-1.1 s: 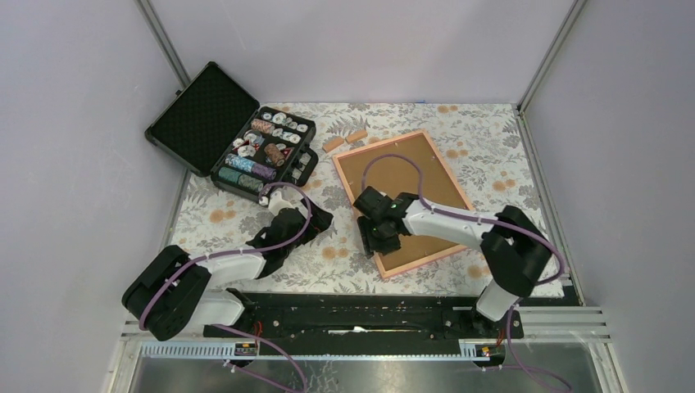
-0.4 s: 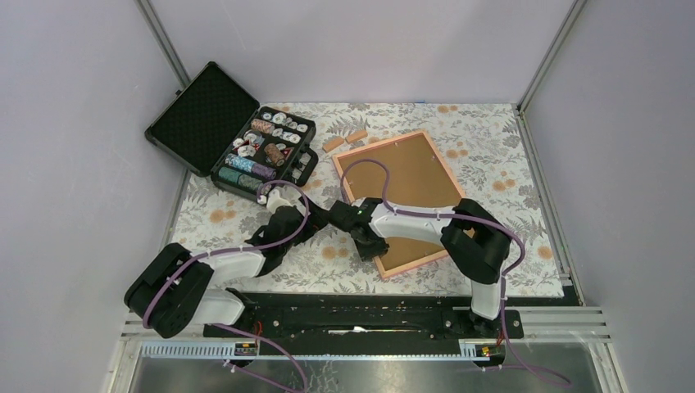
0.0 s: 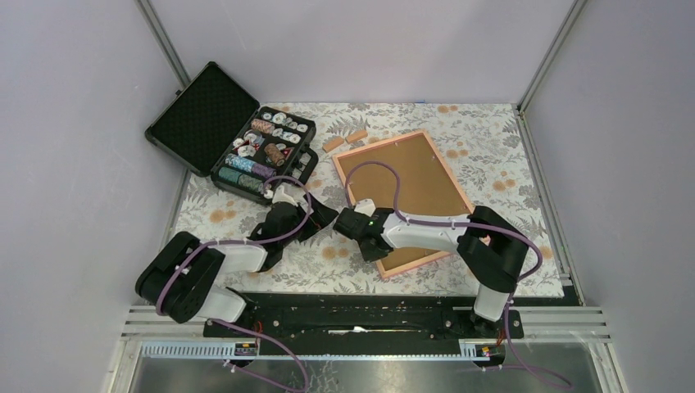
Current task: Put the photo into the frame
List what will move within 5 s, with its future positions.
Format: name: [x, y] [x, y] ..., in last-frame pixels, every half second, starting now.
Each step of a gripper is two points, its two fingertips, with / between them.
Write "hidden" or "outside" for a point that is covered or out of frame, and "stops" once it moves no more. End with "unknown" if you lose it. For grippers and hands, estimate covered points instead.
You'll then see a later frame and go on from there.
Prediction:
pink picture frame with photo: [404, 202] [405, 200] [404, 200] [403, 201] [402, 203] [399, 201] [384, 192] [315, 185] [318, 182] [324, 180] [331, 180]
robot's left gripper: [318, 224]/[336, 212] [340, 223]/[348, 212] [354, 228]/[362, 216] [359, 224]/[366, 217] [363, 220]/[369, 213] [363, 212]/[368, 208] [339, 195]/[346, 193] [298, 161]/[306, 161] [307, 155]/[314, 156] [319, 156]/[327, 157] [327, 156]/[334, 157]
robot's right gripper: [377, 255]/[377, 255] [376, 252]/[376, 252] [372, 250]/[372, 250] [370, 250]/[370, 250] [370, 252]/[370, 252] [364, 247]/[385, 241] [385, 226]/[418, 219] [404, 209]/[437, 209] [392, 196]/[417, 209] [366, 123]/[382, 145] [341, 102]/[355, 127]

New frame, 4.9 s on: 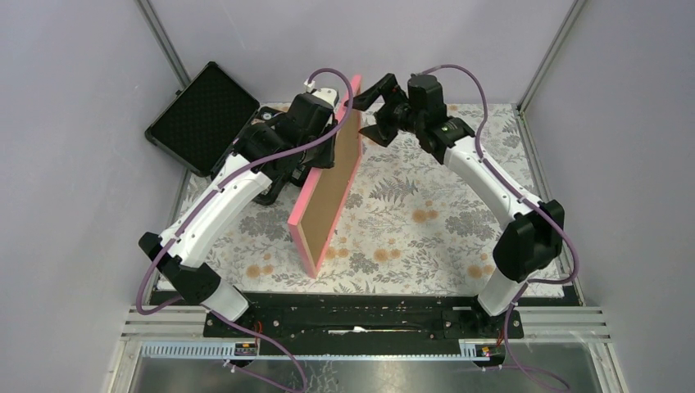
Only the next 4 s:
pink picture frame with photo: [330, 180] [338, 180] [348, 182] [361, 189] [375, 202] [379, 206] [375, 204] [374, 211] [374, 217]
robot's left gripper: [326, 156]/[333, 157] [335, 162]/[349, 165] [343, 165]/[369, 170] [356, 171]/[381, 175] [346, 165]/[373, 170] [332, 175]/[360, 182] [298, 166]/[332, 176] [280, 170]/[314, 180] [256, 152]/[292, 160]
robot's right gripper: [346, 104]/[360, 129] [338, 106]/[354, 131] [344, 116]/[363, 139] [367, 135]/[382, 149] [403, 173]/[408, 177] [420, 179]/[425, 183] [411, 181]/[416, 185] [416, 196]/[433, 205] [396, 171]/[425, 170]

